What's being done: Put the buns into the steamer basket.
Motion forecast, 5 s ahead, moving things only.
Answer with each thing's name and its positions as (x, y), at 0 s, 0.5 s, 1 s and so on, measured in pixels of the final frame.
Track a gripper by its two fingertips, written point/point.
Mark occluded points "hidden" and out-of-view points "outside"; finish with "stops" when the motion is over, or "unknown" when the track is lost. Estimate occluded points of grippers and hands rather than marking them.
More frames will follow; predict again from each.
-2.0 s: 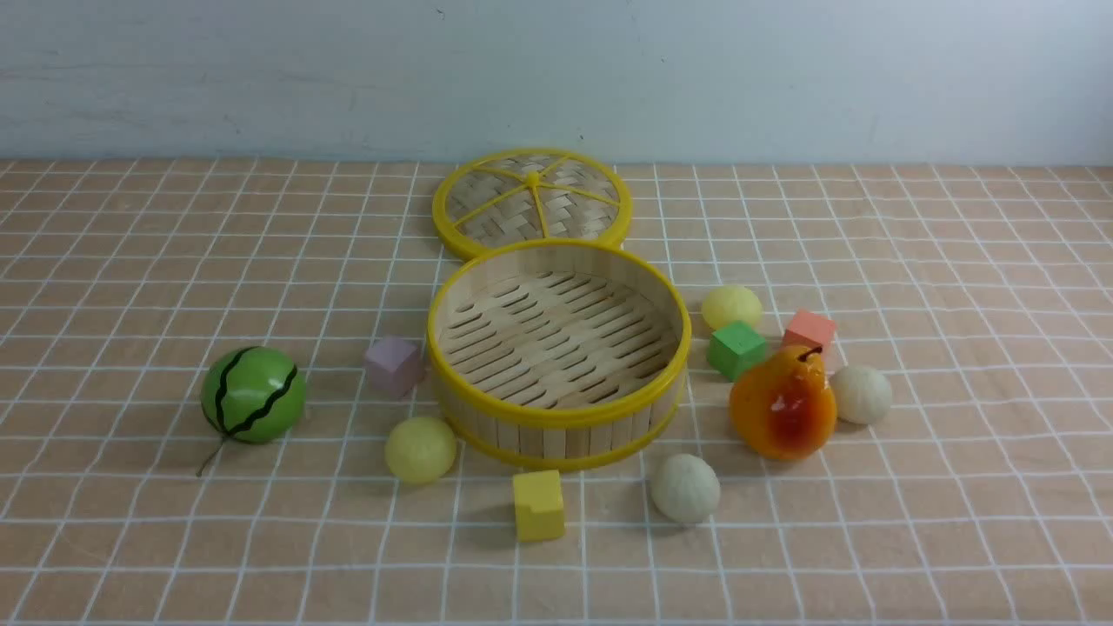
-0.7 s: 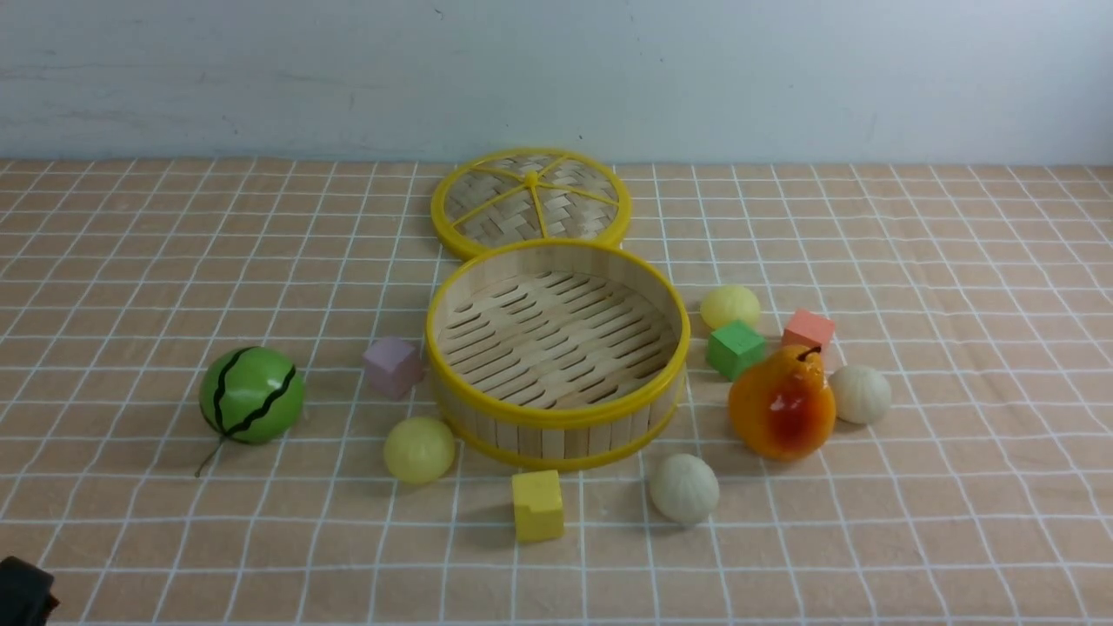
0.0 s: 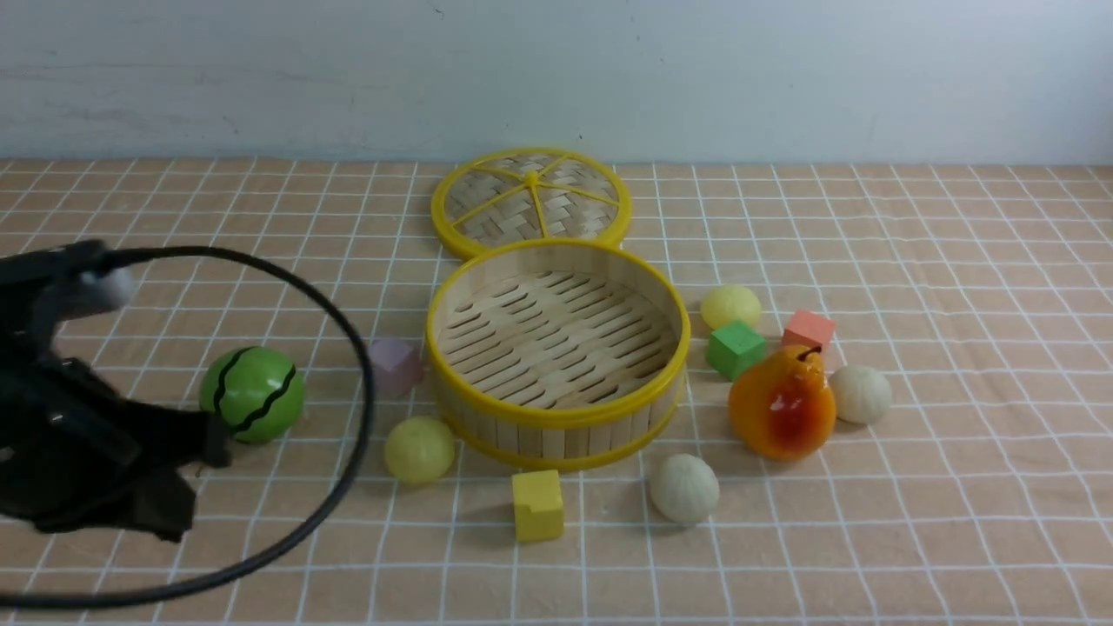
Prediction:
yellow bun: (421, 449) (421, 449) (420, 452) (418, 456) (420, 437) (454, 366) (495, 354) stops
robot's left gripper: (169, 510)/(169, 510) (402, 428)/(403, 428) (404, 413)/(440, 421) (416, 411)/(443, 418) (418, 441)/(418, 441) (497, 297)/(497, 297) (466, 323)/(519, 334) (360, 214)/(360, 214) (168, 453)/(168, 453) (139, 567)/(139, 567) (142, 575)/(142, 575)
robot's right gripper: outside outside outside outside outside outside outside outside outside outside (994, 509)/(997, 509)

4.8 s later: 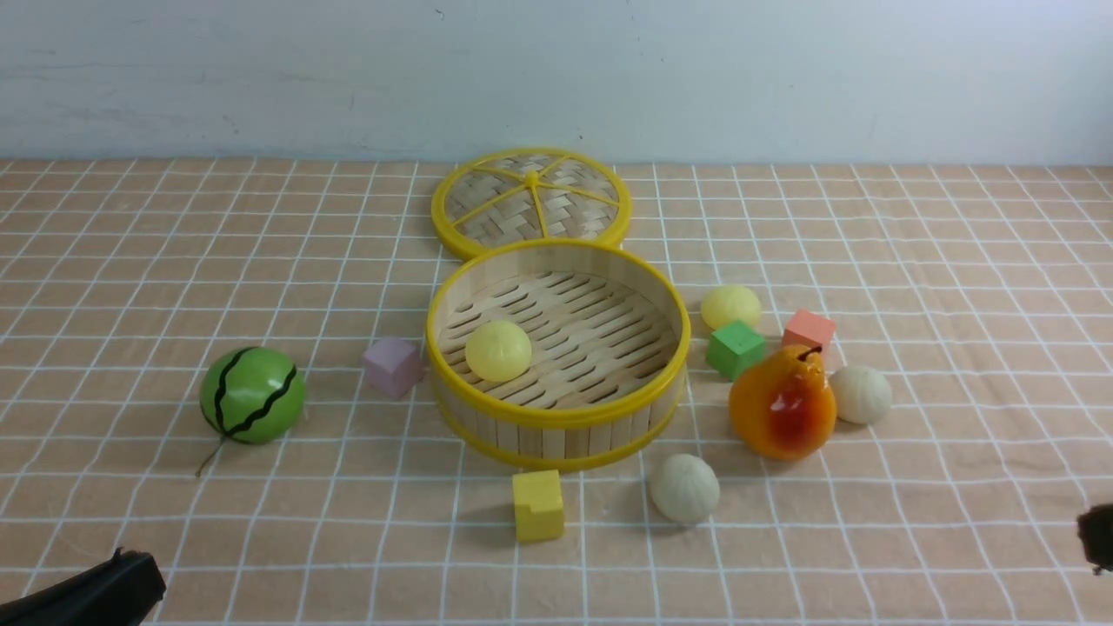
white bun: (685, 489) (685, 489) (685, 489) (686, 490) (662, 405) (625, 366) (612, 376) stops
white bun: (859, 395) hidden hidden (859, 395) (859, 395) (859, 395) (859, 395) (859, 395) (859, 395) (870, 386) (758, 323)
robot's right gripper: (1090, 535)/(1093, 534) (834, 504)/(840, 502) (678, 470)/(716, 458) (664, 465)/(691, 456) (682, 389)/(685, 388) (604, 358)/(618, 354) (762, 294)/(825, 273) (839, 355)/(890, 355) (830, 359)/(874, 358) (849, 367)/(861, 366) (775, 252)/(778, 252)

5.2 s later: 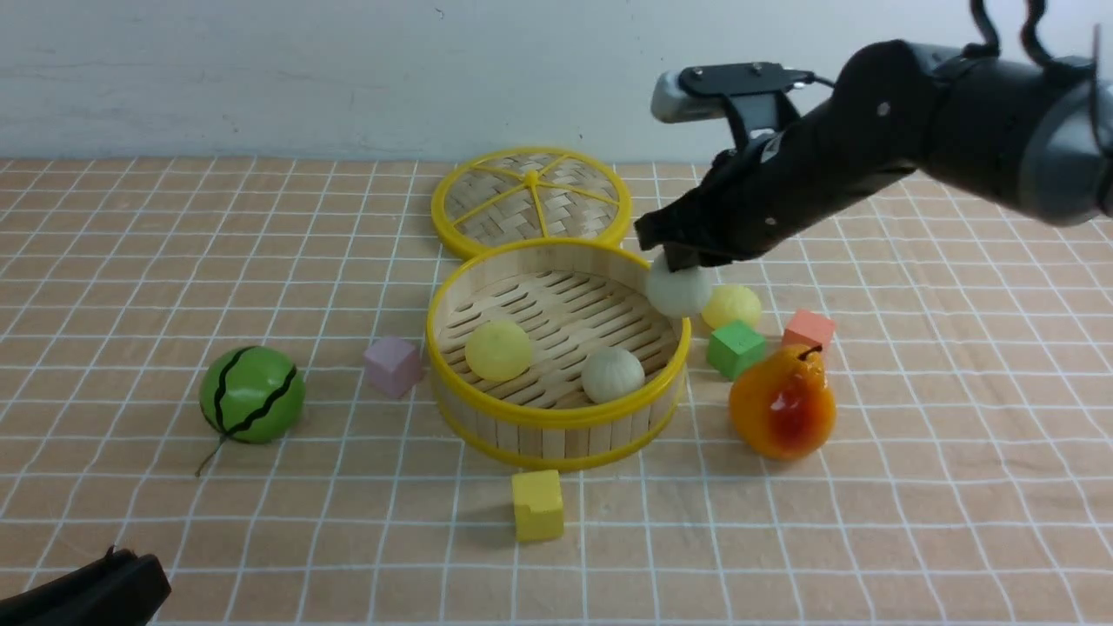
white bun: (678, 285) (624, 306) (614, 313) stops
yellow bun: (730, 311) (730, 311) (730, 311) (730, 311) (730, 311) (730, 311) (730, 313) (734, 309) (683, 219) (615, 256) (546, 294)
robot's right gripper: (674, 253)/(678, 252) (616, 287)/(624, 286) (651, 234)/(706, 220) (721, 262)/(761, 255) (709, 282)/(743, 275) (713, 289)/(747, 285) (715, 290)/(745, 286) (736, 289)/(739, 289) (683, 191)/(685, 191) (536, 261)/(541, 260) (528, 247)/(578, 236)

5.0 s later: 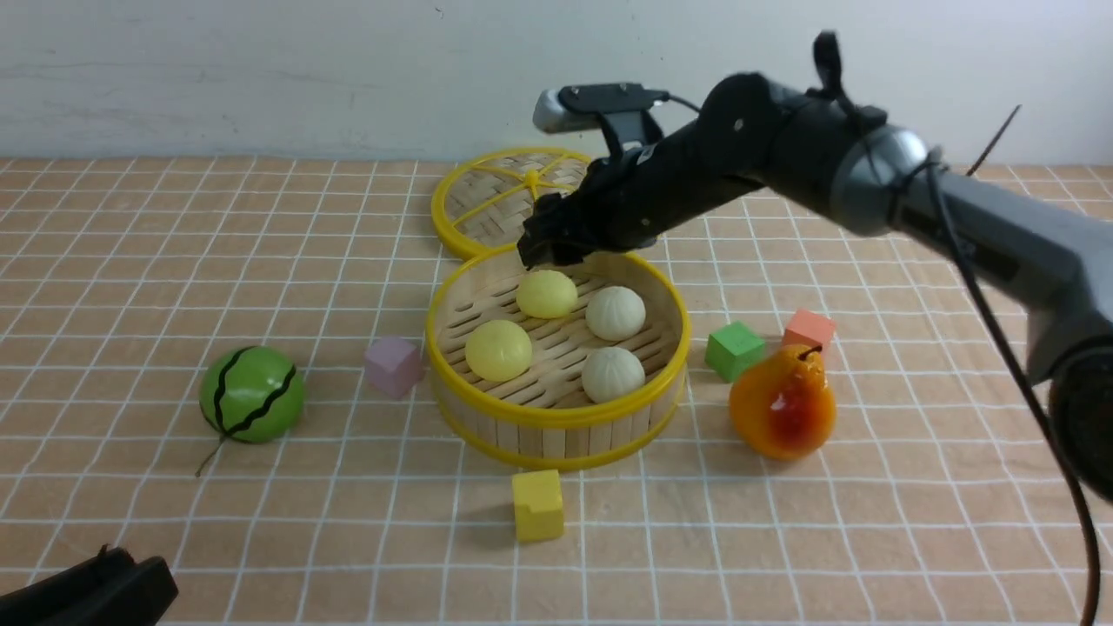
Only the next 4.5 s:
robot's left gripper: (125, 570)/(159, 580) (124, 570)/(160, 580) (123, 570)/(161, 581) (123, 570)/(161, 581) (123, 570)/(161, 581) (125, 574)/(162, 584) (117, 566)/(155, 578) outside outside outside
robot's right gripper: (528, 247)/(578, 236) (726, 152)/(737, 151) (1029, 368)/(1030, 368) outside outside stops

